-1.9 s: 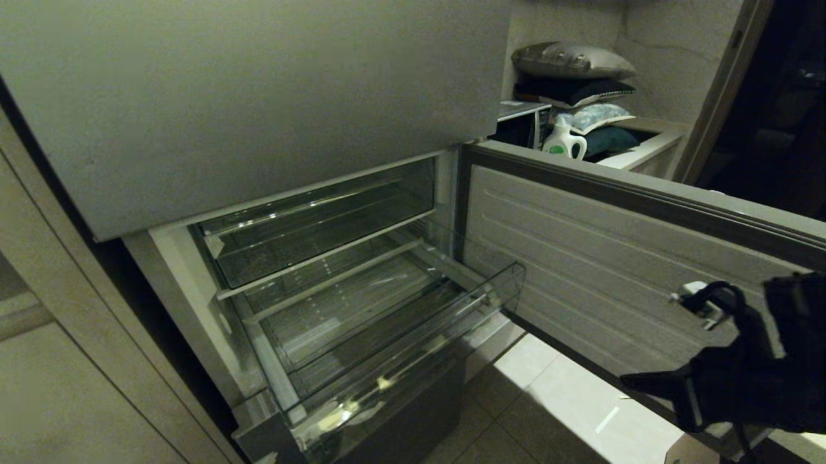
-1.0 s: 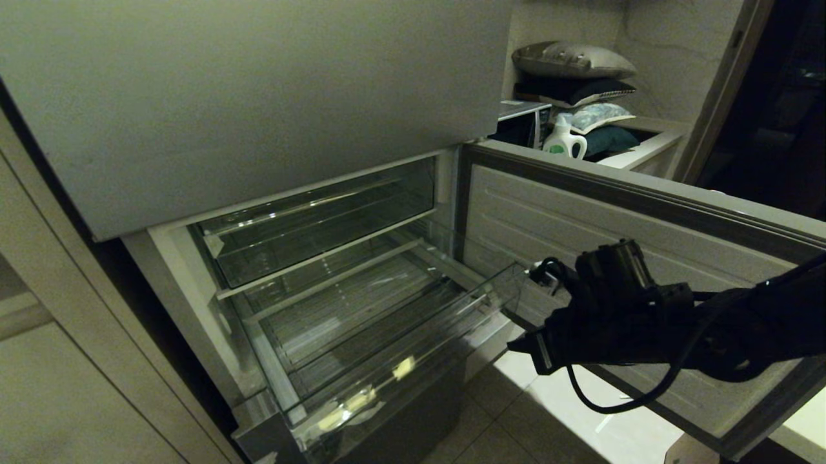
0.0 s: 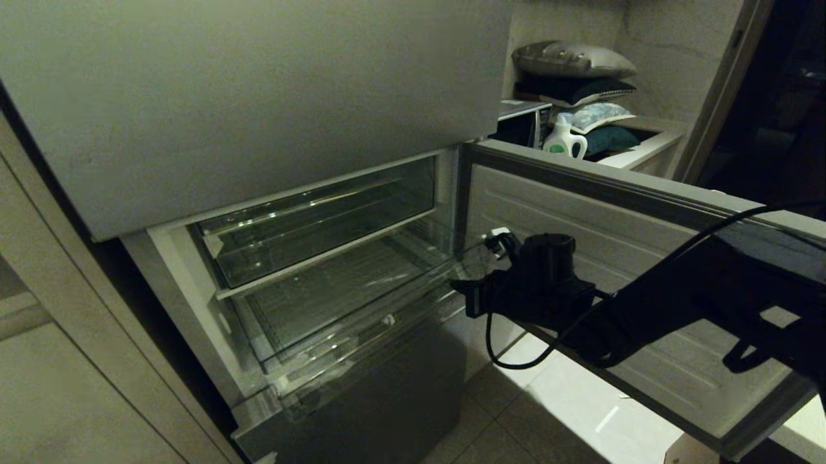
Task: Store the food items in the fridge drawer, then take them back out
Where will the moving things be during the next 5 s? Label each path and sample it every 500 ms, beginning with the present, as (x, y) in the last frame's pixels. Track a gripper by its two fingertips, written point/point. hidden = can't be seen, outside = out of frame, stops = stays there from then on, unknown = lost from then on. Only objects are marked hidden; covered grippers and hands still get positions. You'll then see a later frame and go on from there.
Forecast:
robot's left gripper: outside outside outside outside outside outside outside outside (187, 425)/(189, 426) (256, 386)/(257, 387) (273, 368)/(274, 368)
robot's right gripper: (439, 270)/(440, 269) (437, 266)/(438, 266) (534, 344)/(535, 343) (776, 405)/(777, 404) outside outside outside stops

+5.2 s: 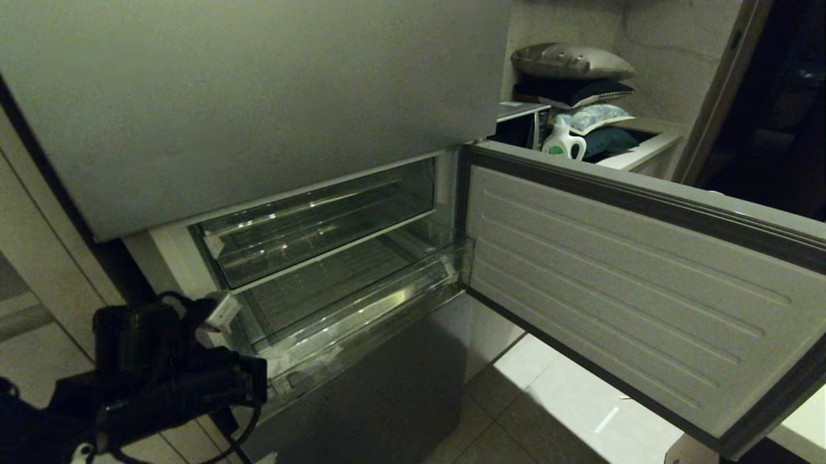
clear plastic fridge drawer: (351, 299) (341, 282) (335, 272) (334, 271) (334, 271) (334, 271) (335, 268) (339, 263) (344, 254) (352, 242) (354, 240)
silver fridge door with white lining: (641, 277) (641, 277) (641, 277) (641, 277) (641, 277) (641, 277) (640, 274) (636, 266) (627, 254) (614, 238) (612, 236)
robot's left gripper: (275, 353)/(277, 353) (271, 317)/(273, 316) (262, 297)/(264, 296) (246, 313)/(248, 313) (164, 294)/(167, 294) (82, 453)/(86, 453) outside outside stops

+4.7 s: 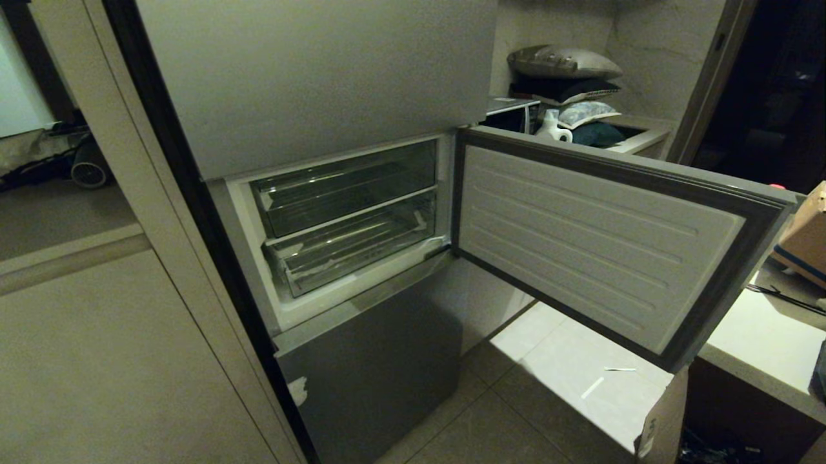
robot's right gripper: outside outside outside outside outside outside (818, 208)/(819, 209) (786, 219)/(786, 219) (775, 233)/(775, 234) (799, 234)/(799, 235) (822, 224)/(823, 224)

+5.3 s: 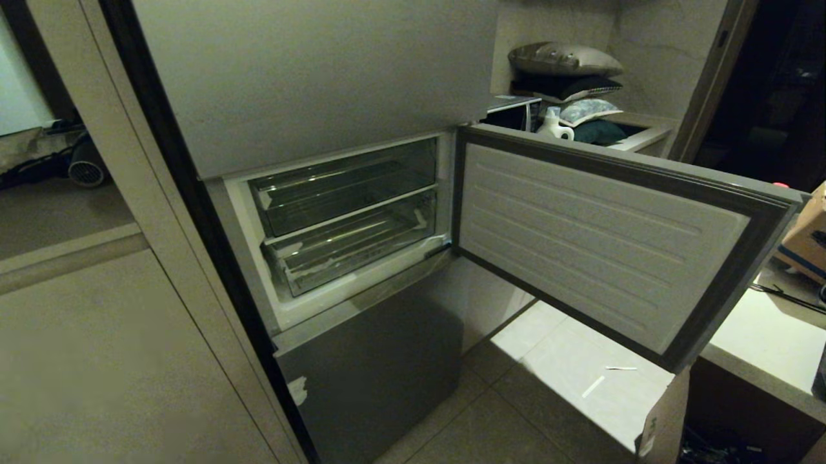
silver fridge door with white lining: (612, 236) (612, 236) (613, 239) (614, 245) (607, 257) (570, 267) (491, 270) (403, 258) (367, 247) (352, 237) (348, 232)
robot's left gripper: outside outside outside outside outside outside outside outside outside outside (127, 364)/(129, 365)
robot's right gripper: (805, 219)/(806, 219) (768, 216)/(769, 216) (746, 224)/(746, 225) (741, 242)/(741, 243) (714, 261)/(715, 261) (642, 270)/(642, 270) (510, 235)/(511, 235) (409, 207)/(410, 208) (361, 221)/(362, 220) (352, 241)/(353, 240) (359, 237)/(360, 237)

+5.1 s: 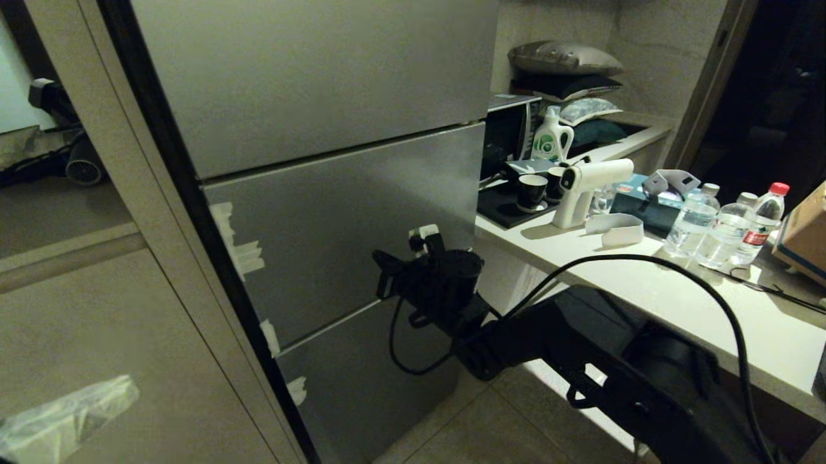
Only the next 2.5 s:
robot's left gripper: (125, 360)/(127, 361) (81, 450)/(84, 451) outside outside outside outside
robot's right gripper: (358, 239)/(359, 239) (391, 231)/(392, 231) (713, 187)/(715, 187) outside outside outside

